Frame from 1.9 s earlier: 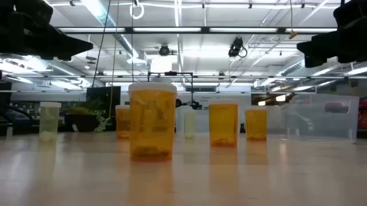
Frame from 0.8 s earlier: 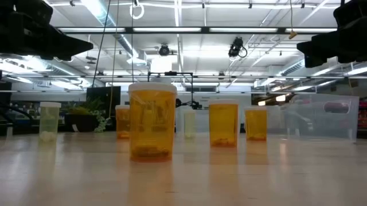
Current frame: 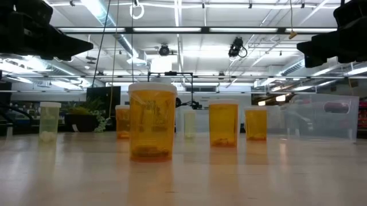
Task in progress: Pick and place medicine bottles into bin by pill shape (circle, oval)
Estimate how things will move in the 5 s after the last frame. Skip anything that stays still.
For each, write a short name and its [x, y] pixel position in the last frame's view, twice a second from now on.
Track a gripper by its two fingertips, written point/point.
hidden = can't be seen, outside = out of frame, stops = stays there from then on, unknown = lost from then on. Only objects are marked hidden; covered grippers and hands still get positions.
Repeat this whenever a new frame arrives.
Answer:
robot's right gripper: [310, 43]/[296, 49] [310, 43]/[296, 49] [310, 43]/[296, 49] [286, 39]/[282, 44] [277, 54]/[279, 58] [273, 75]/[275, 80] [266, 88]/[269, 93] [251, 92]/[252, 98] [241, 92]/[239, 97] [235, 91]/[228, 97] [244, 112]/[233, 114]

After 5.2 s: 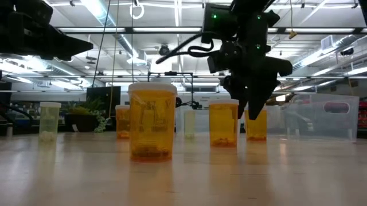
amber pill bottle with white cap: [256, 124] [256, 124] [256, 124] [252, 117] [242, 97] [241, 75] [254, 63] [275, 62] [286, 80] [290, 101] [289, 118]
robot's right gripper: [252, 120]/[239, 119] [259, 121]/[245, 121] [257, 121]/[243, 120] [251, 114]/[240, 113] [242, 94]/[231, 94] [239, 70]/[229, 73] [251, 55]/[243, 60] [276, 55]/[269, 60] [285, 77]/[279, 80] [287, 99]/[284, 100] [283, 117]/[281, 117]

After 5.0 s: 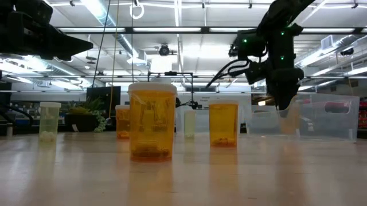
robot's right gripper: [283, 117]/[281, 117] [279, 119]/[279, 119] [277, 116]/[276, 115] [263, 97]/[261, 99] [243, 78]/[237, 84] [230, 70]/[222, 79] [223, 82]/[213, 90] [219, 78]/[207, 87] [206, 71]/[196, 80] [201, 56]/[193, 66] [202, 75]/[193, 81]

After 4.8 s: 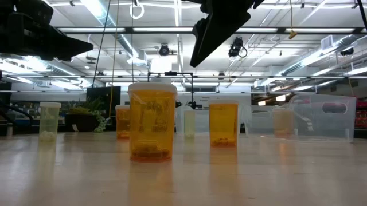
amber pill bottle with white cap: [223, 123] [223, 123] [223, 123] [223, 123] [234, 116] [241, 90] [248, 61] [266, 66] [274, 91] [270, 109] [264, 114]
robot's right gripper: [201, 57]/[193, 66] [204, 85]/[192, 89] [220, 106]/[203, 106] [227, 116]/[212, 114] [240, 109]/[228, 108] [245, 88]/[236, 88] [245, 48]/[240, 54] [266, 56]/[262, 61] [275, 92]/[274, 92] [261, 105]/[263, 105] [259, 110]/[262, 110]

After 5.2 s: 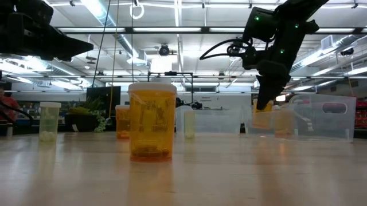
amber pill bottle with white cap: [263, 113] [263, 113] [263, 113] [263, 113] [263, 114] [262, 121] stops
robot's right gripper: [258, 110]/[261, 110] [258, 110]/[261, 110] [258, 110]/[262, 110] [259, 110]/[261, 110] [258, 110]/[261, 110] [254, 103]/[259, 104] [237, 80]/[241, 86] [221, 84]/[223, 89] [191, 87]/[194, 89] [180, 93]/[182, 95] [181, 115]/[181, 114]

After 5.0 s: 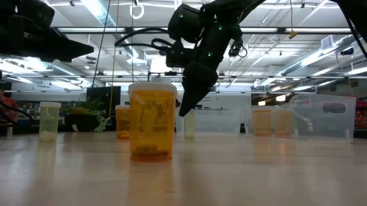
small pale yellow pill bottle: [189, 124] [189, 124] [190, 124] [190, 124] [190, 124] [190, 124] [191, 123] [191, 123] [192, 123] [195, 111] [198, 99]
robot's right gripper: [181, 115]/[181, 114] [188, 118]/[188, 117] [193, 106]/[193, 106] [195, 104]/[196, 105] [196, 111]/[196, 113] [185, 106]/[185, 109] [182, 112]/[181, 112] [185, 115]/[184, 115] [188, 116]/[188, 116] [191, 105]/[192, 105] [195, 92]/[197, 92]

